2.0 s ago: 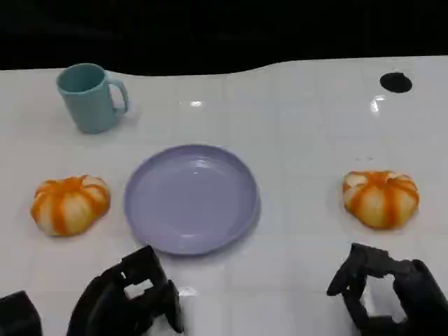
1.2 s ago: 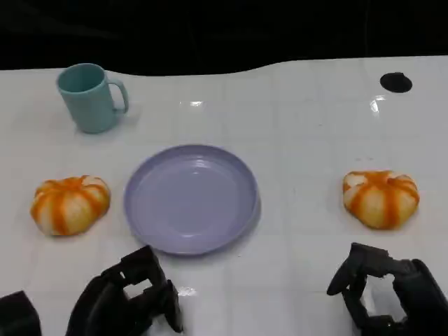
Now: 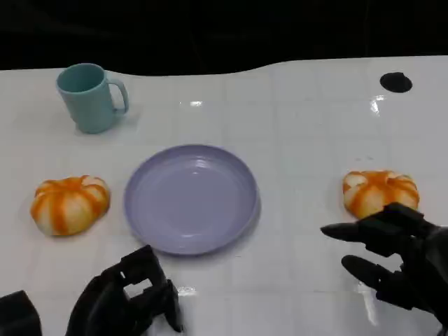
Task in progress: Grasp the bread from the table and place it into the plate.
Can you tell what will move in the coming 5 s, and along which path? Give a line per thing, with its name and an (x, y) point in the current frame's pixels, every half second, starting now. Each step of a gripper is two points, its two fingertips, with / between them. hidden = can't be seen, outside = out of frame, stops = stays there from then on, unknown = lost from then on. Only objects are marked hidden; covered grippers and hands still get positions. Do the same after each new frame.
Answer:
orange striped bread roll: (381, 199) (381, 199) (381, 199) (381, 199) (381, 199) (380, 198) (376, 197) (372, 198) (375, 197) (379, 176) (344, 167)
right gripper: (342, 260)/(321, 230) (365, 249)/(341, 190) (373, 249)/(344, 172) (374, 235)/(343, 164) (380, 225)/(349, 159) (379, 226)/(355, 162) (367, 229)/(347, 168) (357, 226)/(337, 173) (353, 221)/(339, 186) (349, 200)/(344, 175) (317, 189)/(313, 167)

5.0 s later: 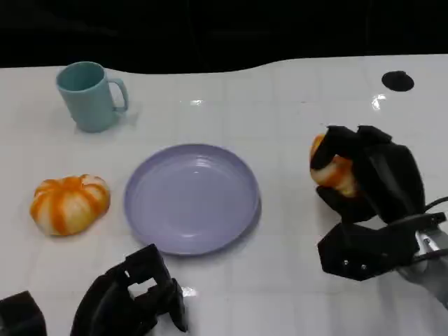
orange striped bread roll: (344, 167) (283, 166) (251, 171) (219, 176) (188, 181) (170, 190) (156, 197) stops
purple plate: (191, 200) (191, 200) (191, 200) (191, 200) (191, 200) (183, 197) (176, 195) stops
right gripper: (317, 189)/(313, 167) (264, 192)/(255, 171) (235, 201)/(221, 170) (207, 211)/(187, 169) (178, 220)/(153, 167) (181, 226)/(158, 161) (190, 233)/(167, 158) (232, 241)/(205, 180) (294, 240)/(271, 235) (340, 266)/(327, 276) (342, 291)/(328, 298)

